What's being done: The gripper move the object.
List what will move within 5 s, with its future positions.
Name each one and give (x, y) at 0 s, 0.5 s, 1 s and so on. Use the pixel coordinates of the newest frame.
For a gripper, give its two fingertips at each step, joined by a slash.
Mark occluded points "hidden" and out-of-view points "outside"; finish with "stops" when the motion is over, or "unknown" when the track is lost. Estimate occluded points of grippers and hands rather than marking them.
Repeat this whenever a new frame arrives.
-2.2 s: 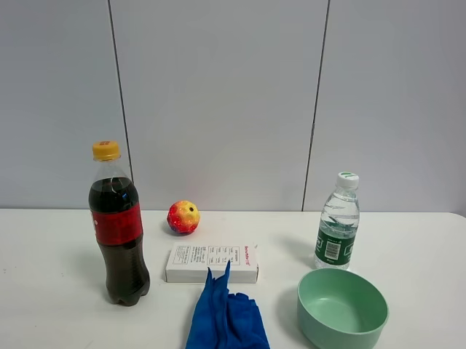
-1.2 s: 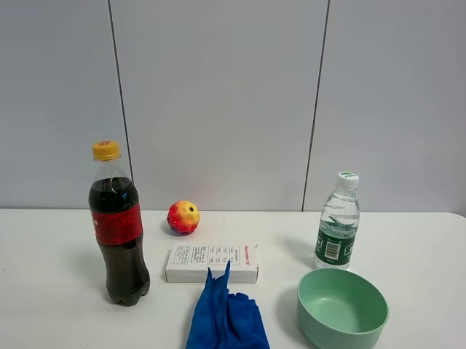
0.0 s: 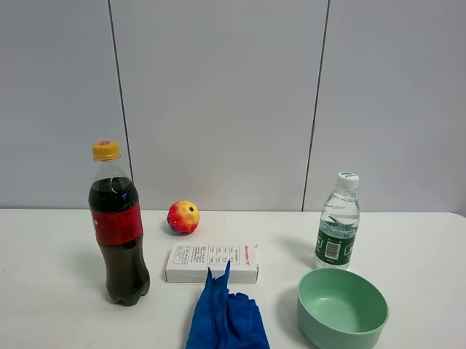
black robot gripper: outside outside (19, 197)/(16, 194) (64, 209)/(61, 206) (88, 221)/(86, 216) (96, 225)/(97, 214) (105, 229)/(108, 212) (122, 229)/(127, 206) (128, 232)/(134, 207) (138, 219)/(136, 199) (147, 216)/(136, 198)

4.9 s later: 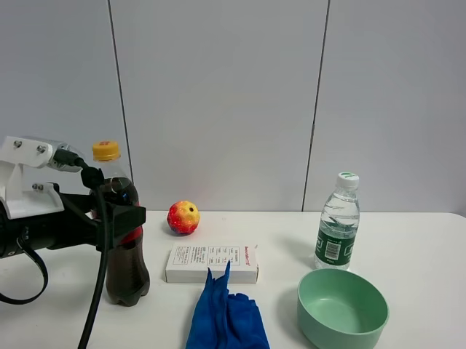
cola bottle with red label: (119, 227) (119, 227) (119, 227) (119, 227) (122, 204) (127, 176) (131, 147) (164, 143) (194, 149) (201, 161) (208, 173)
black robot gripper: (145, 216)/(136, 198) (153, 216)/(137, 199) (157, 211)/(140, 201) (159, 212)/(142, 205) (161, 190)/(145, 184) (163, 162)/(147, 158) (165, 135)/(150, 131) (198, 132)/(182, 129) (228, 140)/(212, 136) (232, 153)/(217, 147) (237, 166)/(223, 158)

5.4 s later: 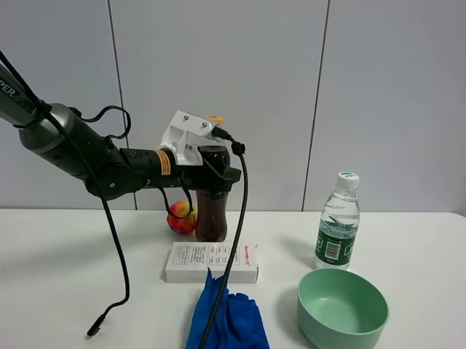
black robot gripper: (240, 175)/(226, 167) (241, 173)/(228, 165) (240, 175)/(227, 167) (242, 171)/(224, 163) (245, 166)/(218, 158) (238, 164)/(212, 156) (227, 155)/(200, 150) (227, 153)/(201, 149) (221, 161)/(198, 154) (190, 141)/(156, 136) (103, 90)/(62, 81)

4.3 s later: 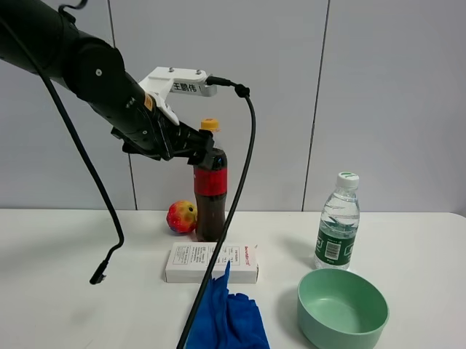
black robot gripper: (211, 164)/(190, 160) (154, 101)/(96, 92) (7, 74)/(0, 65) outside outside outside outside outside outside outside outside

